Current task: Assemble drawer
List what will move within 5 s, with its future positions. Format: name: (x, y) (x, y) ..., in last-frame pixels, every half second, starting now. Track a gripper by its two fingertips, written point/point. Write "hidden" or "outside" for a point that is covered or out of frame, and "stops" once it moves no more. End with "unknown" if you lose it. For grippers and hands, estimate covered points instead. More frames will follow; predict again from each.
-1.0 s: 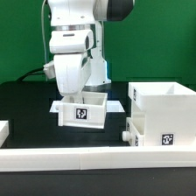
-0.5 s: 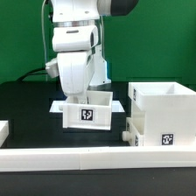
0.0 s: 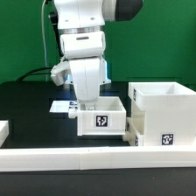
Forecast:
white drawer tray with knob: (100, 117) (107, 116) (113, 116) (118, 116) (122, 117) (128, 117) (126, 117) (125, 118) (125, 118) (125, 118) (131, 117)
gripper: (90, 112)/(89, 111) (92, 112)/(92, 111) (97, 112)/(96, 111) (102, 113)/(102, 112) (107, 113)/(107, 112) (113, 113)/(113, 112) (111, 113)/(110, 112) (112, 101)/(108, 93) (93, 98)/(90, 88) (84, 112)/(82, 99) (95, 129)/(92, 114)

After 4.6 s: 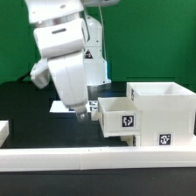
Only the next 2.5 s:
white drawer tray with knob: (125, 118) (133, 117) (141, 116) (146, 116) (151, 116) (155, 116)
gripper: (83, 116)/(81, 103) (99, 131)/(96, 116) (117, 130)/(114, 116) (119, 129)/(113, 116) (135, 123)/(128, 110) (104, 121)/(100, 108)

